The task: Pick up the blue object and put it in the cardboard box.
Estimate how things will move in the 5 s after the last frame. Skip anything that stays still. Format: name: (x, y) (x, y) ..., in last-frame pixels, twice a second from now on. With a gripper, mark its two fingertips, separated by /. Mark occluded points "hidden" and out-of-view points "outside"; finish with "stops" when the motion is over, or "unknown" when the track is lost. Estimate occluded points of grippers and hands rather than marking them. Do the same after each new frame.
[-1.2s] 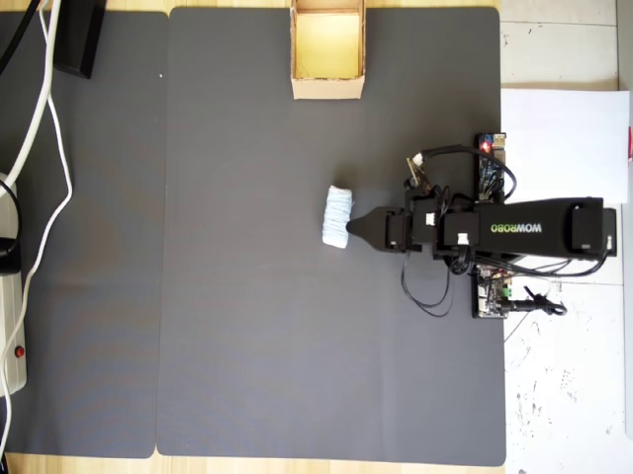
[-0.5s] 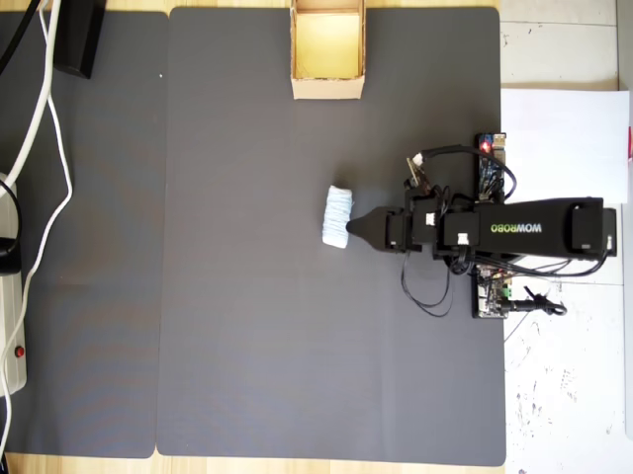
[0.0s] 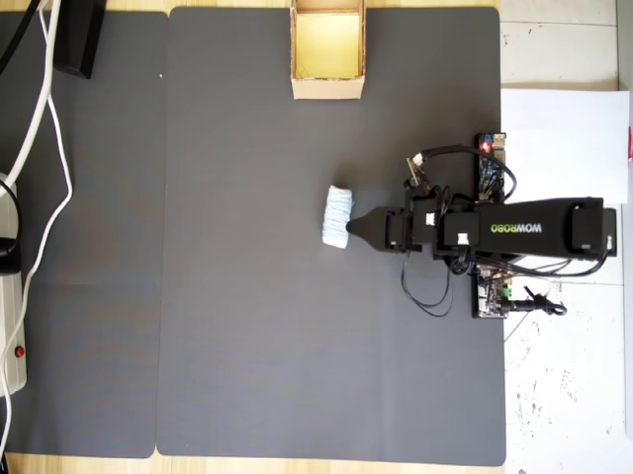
light blue yarn spool: (337, 216) (337, 216) (337, 216) (337, 216) (335, 215) (332, 211) (334, 199) (332, 147) (326, 60) (322, 27) (319, 18)
black robot gripper: (347, 227)/(351, 228) (343, 224)/(354, 226) (338, 220)/(357, 224) (333, 216)/(360, 221) (317, 216)/(345, 218) (318, 209)/(341, 213) (320, 199)/(342, 203) (321, 142)/(338, 155) (318, 44)/(330, 73) (324, 11)/(332, 52) (318, 54)/(327, 91)

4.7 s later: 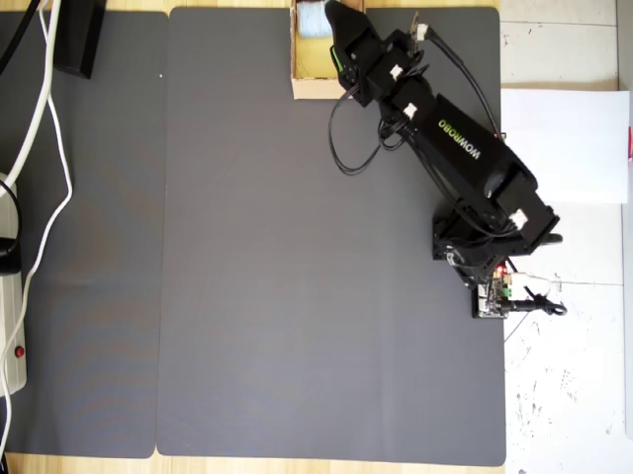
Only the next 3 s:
black robot gripper: (327, 4)/(333, 50) (311, 87)/(323, 118) (310, 185)/(323, 198) (331, 226)/(339, 228) (344, 229)/(349, 230) stops

